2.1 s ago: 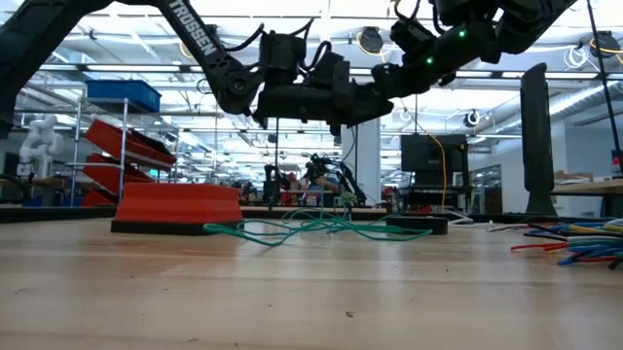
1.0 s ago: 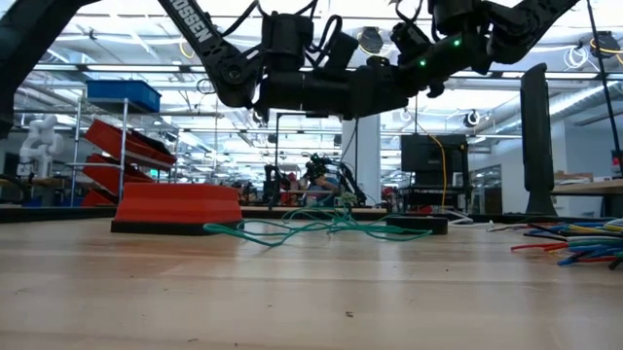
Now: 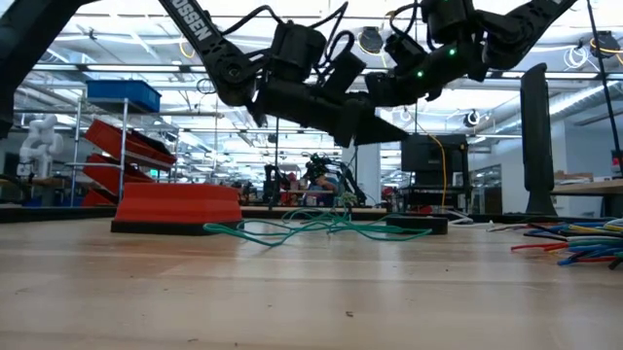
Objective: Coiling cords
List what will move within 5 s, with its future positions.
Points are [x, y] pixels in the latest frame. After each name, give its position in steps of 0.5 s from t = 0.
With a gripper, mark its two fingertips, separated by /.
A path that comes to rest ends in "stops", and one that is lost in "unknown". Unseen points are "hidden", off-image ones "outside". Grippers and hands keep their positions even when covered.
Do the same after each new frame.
black spool: [357, 105] [364, 88] [364, 72] [362, 66] [362, 66] [363, 60] [363, 52] [364, 41] [370, 21] stops
robot's left gripper: [404, 134]/[407, 137] [382, 136]/[385, 129] [371, 159]/[374, 159] [358, 157]/[347, 154] [363, 144]/[348, 139] [362, 91]/[332, 81] [359, 46]/[329, 36] [341, 58]/[299, 37] [353, 162]/[341, 145] [367, 106]/[353, 92] [380, 101]/[373, 88]
robot's right gripper: [370, 104]/[370, 104] [380, 75]/[380, 75] [376, 69]/[376, 69] [376, 64]/[376, 64] [376, 63]/[376, 63] [377, 54]/[377, 54] [376, 50]/[376, 50] [379, 37]/[379, 37] [385, 18]/[385, 18] stops

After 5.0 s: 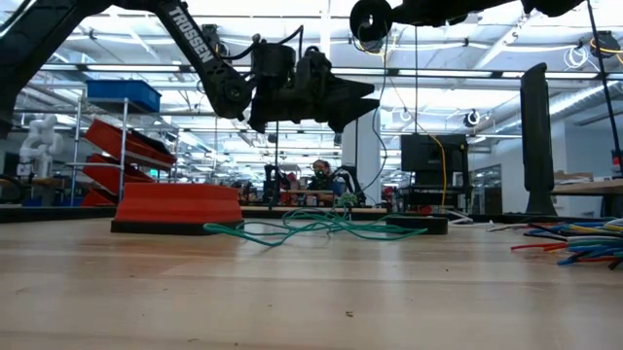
black spool: [371, 19] [371, 18] [370, 18] [370, 18] [370, 18] [368, 18] [369, 36] [377, 77] [384, 107] [388, 121] [389, 124]
robot's left gripper: [380, 101]/[373, 88] [380, 106]/[377, 91] [375, 115]/[375, 99] [375, 99]/[369, 82] [384, 96]/[381, 85] [384, 104]/[384, 98] [370, 122]/[370, 122] [357, 123]/[357, 123] [358, 111]/[358, 111] [350, 111]/[350, 111] [344, 113]/[344, 113]
robot's right gripper: [386, 17]/[386, 17] [386, 17]/[386, 17] [386, 14]/[386, 14] [386, 15]/[386, 15] [385, 15]/[385, 15] [385, 16]/[385, 16] [381, 27]/[381, 27] [392, 69]/[392, 69] [400, 101]/[400, 101] [402, 111]/[402, 111] [404, 118]/[404, 118]

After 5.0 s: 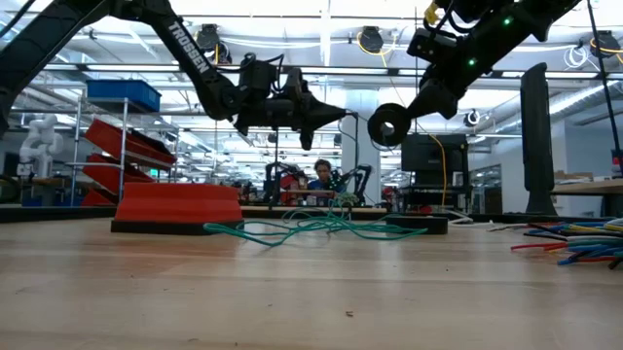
black spool: [389, 124] [386, 123] [384, 121] [381, 120] [378, 116] [371, 105] [365, 90] [371, 76] [374, 80] [377, 86] [383, 91]
robot's left gripper: [344, 113]/[344, 113] [336, 115]/[336, 115] [333, 116]/[333, 116] [338, 92]/[338, 92] [360, 88]/[360, 88] [373, 95]/[373, 95] [381, 97]/[382, 95] [382, 109]/[383, 108] [373, 117]/[374, 116] [371, 156]/[371, 155] [363, 152]/[363, 152]
robot's right gripper: [404, 118]/[404, 118] [403, 120]/[403, 120] [404, 123]/[404, 123] [408, 123]/[408, 123] [393, 121]/[393, 121] [387, 109]/[387, 109] [382, 96]/[382, 96] [376, 87]/[376, 87] [383, 82]/[383, 82] [387, 88]/[387, 88] [395, 98]/[395, 98]

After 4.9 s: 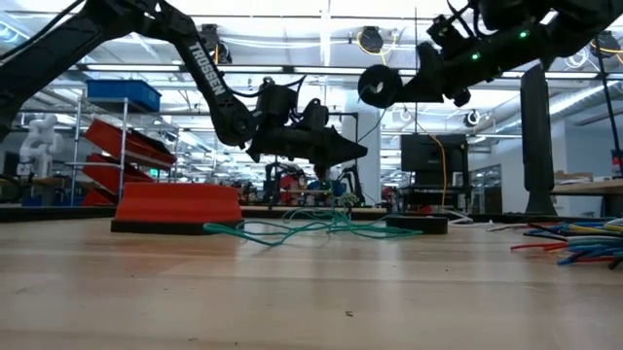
black spool: [381, 87] [392, 109] [413, 151] [410, 187] [401, 204] [396, 204] [392, 204] stops
robot's left gripper: [366, 152]/[366, 151] [355, 154]/[356, 154] [356, 161]/[355, 156] [372, 171]/[373, 167] [384, 179]/[386, 176] [381, 186]/[384, 185] [381, 191]/[383, 190] stops
robot's right gripper: [393, 99]/[393, 99] [408, 118]/[408, 118] [430, 154]/[430, 154] [428, 186]/[428, 186] [421, 209]/[421, 209] [416, 211]/[416, 211] [412, 209]/[412, 209] [399, 192]/[399, 192] [393, 187]/[393, 187] stops

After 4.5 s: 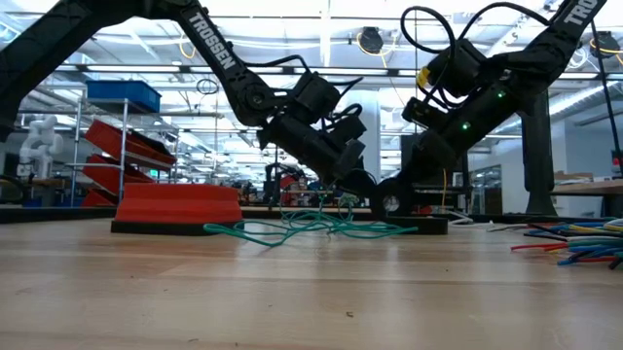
black spool: [392, 201] [390, 202] [387, 203] [386, 204] [390, 205] [395, 188] [401, 145] [401, 116] [398, 108] [394, 99] [391, 94]
robot's left gripper: [381, 195]/[383, 195] [382, 195]/[384, 194] [381, 196]/[384, 196] [379, 200]/[381, 200] [376, 199]/[378, 200] [364, 169]/[366, 169] [369, 141]/[370, 139] [383, 147]/[383, 147] [388, 148]/[391, 152] [388, 149]/[394, 154] [385, 156]/[388, 160]
robot's right gripper: [392, 187]/[392, 187] [394, 189]/[395, 189] [394, 192]/[395, 192] [390, 199]/[390, 199] [394, 202]/[394, 202] [401, 189]/[401, 189] [403, 128]/[403, 128] [407, 106]/[407, 106] [404, 103]/[404, 103] [399, 91]/[399, 91] [397, 84]/[397, 84]

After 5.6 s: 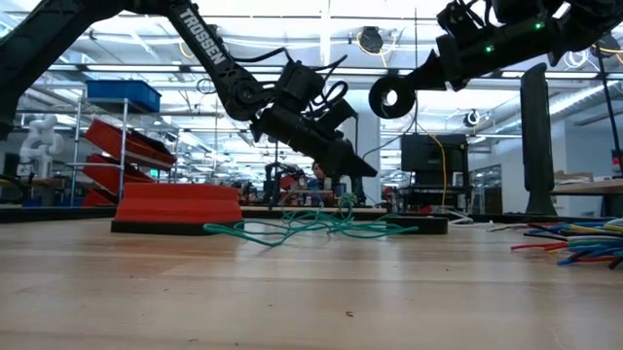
black spool: [392, 96] [393, 99] [393, 99] [393, 99] [392, 100] [387, 78] [387, 88] [382, 105] [373, 117] [374, 113] [373, 94]
robot's left gripper: [374, 172]/[376, 174] [373, 172]/[374, 174] [366, 170]/[367, 171] [363, 175]/[364, 176] [350, 175]/[350, 175] [372, 152]/[372, 152] [373, 123]/[373, 123] [367, 120]/[367, 120] [366, 119]/[366, 119] [368, 119]/[368, 119] [376, 124]/[376, 124]
robot's right gripper: [397, 86]/[397, 86] [398, 89]/[398, 89] [397, 89]/[397, 89] [397, 89]/[397, 89] [396, 87]/[396, 87] [393, 62]/[393, 62] [392, 80]/[392, 80] [383, 96]/[383, 96] [375, 115]/[375, 115] [377, 101]/[377, 101] [377, 78]/[377, 78]

